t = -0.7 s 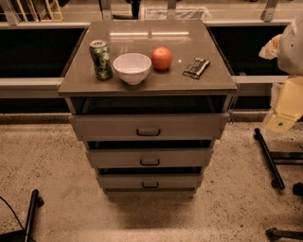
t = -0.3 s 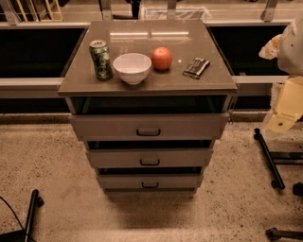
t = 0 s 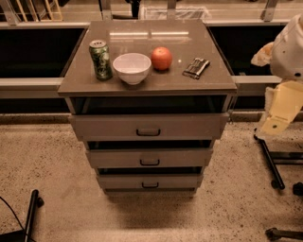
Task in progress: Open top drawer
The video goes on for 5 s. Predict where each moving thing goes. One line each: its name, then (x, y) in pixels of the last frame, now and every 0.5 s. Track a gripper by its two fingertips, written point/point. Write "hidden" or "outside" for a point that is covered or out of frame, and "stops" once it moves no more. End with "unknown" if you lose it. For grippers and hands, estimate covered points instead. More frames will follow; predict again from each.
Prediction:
gray drawer with black handle: (149, 120) (149, 120) (149, 120) (149, 120) (149, 120) (149, 120) (149, 120) (149, 120) (148, 121) (148, 126) (148, 134)
robot gripper with tan fingers: (252, 62)/(261, 135) (231, 101)/(245, 165) (223, 113)/(233, 170) (221, 113)/(223, 164) (218, 115)/(211, 159) (212, 106)/(206, 151) (211, 102)/(205, 146) (198, 109)/(196, 136) (190, 114)/(189, 132) (183, 122)/(184, 135) (178, 134)/(182, 152)

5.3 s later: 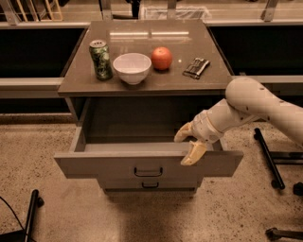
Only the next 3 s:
gray drawer with black handle: (149, 138) (149, 138) (149, 138) (149, 140) (148, 144) (148, 149) (149, 154)
robot gripper with tan fingers: (175, 140)/(182, 164) (176, 122)/(189, 172) (175, 130)/(190, 178) (172, 148)/(185, 183) (171, 160)/(179, 180) (173, 170)/(179, 182) (175, 180)/(179, 183)

